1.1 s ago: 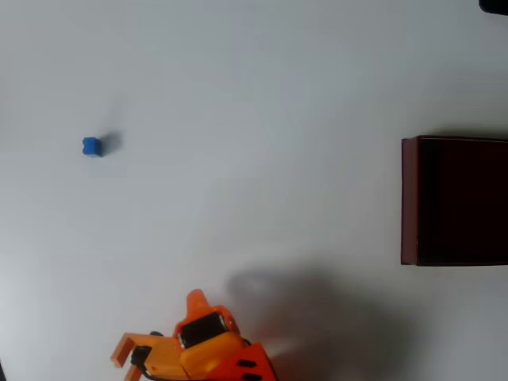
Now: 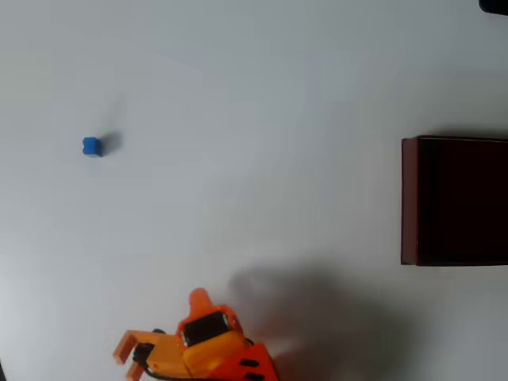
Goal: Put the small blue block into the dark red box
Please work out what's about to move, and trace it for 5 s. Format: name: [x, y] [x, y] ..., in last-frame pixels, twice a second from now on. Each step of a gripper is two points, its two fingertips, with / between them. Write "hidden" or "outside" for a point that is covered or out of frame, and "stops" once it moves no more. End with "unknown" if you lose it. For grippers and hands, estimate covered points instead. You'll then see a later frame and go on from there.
gripper: [202, 298]/[202, 298] [214, 292]/[214, 292] [215, 300]/[226, 295] [148, 270]/[182, 269] [106, 231]/[149, 233] [77, 202]/[121, 203] [65, 183]/[109, 179] [61, 158]/[105, 153] [70, 156]/[112, 151] [77, 153]/[119, 149] [85, 151]/[91, 151]

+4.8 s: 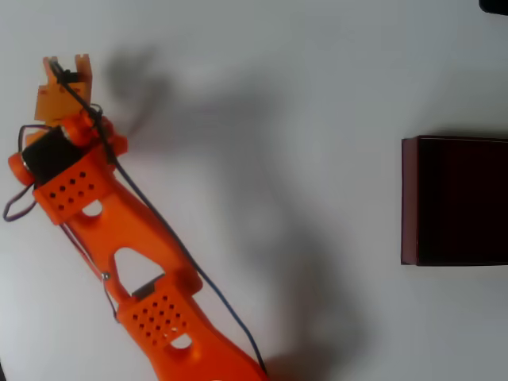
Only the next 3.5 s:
gripper: [81, 150]/[117, 147] [93, 147]/[99, 146] [236, 163]/[242, 159] [408, 229]/[415, 227] [469, 227]/[476, 225] [425, 227]/[453, 214] [273, 253]/[273, 253] [201, 297]/[201, 297]

